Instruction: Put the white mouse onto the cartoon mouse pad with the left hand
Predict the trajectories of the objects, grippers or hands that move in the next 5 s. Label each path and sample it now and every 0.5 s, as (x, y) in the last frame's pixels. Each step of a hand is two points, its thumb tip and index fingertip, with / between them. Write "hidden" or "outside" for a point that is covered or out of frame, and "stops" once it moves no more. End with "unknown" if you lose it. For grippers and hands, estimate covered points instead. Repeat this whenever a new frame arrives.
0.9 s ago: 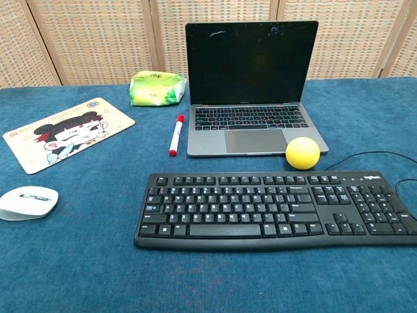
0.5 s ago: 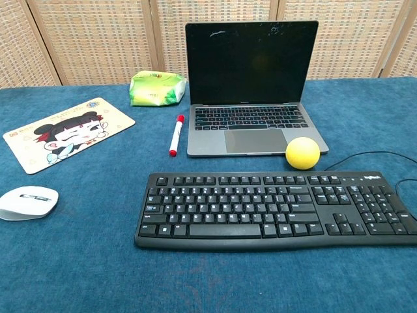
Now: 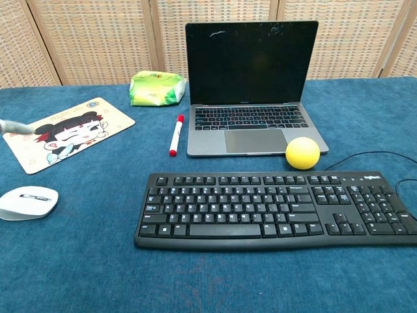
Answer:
white computer mouse: (28, 203) (28, 203) (28, 203) (20, 196) (11, 139) (19, 119) (46, 126) (57, 127) (63, 127) stops
left robot hand: (0, 186)/(33, 131) (23, 228)/(65, 170) (34, 220)/(59, 188) (31, 210)/(45, 183) (27, 142)/(32, 125) (40, 118)/(33, 107) (66, 122)/(57, 112) (75, 122)/(63, 109) (81, 116)/(65, 98) (77, 94)/(62, 61) (71, 74)/(62, 25)

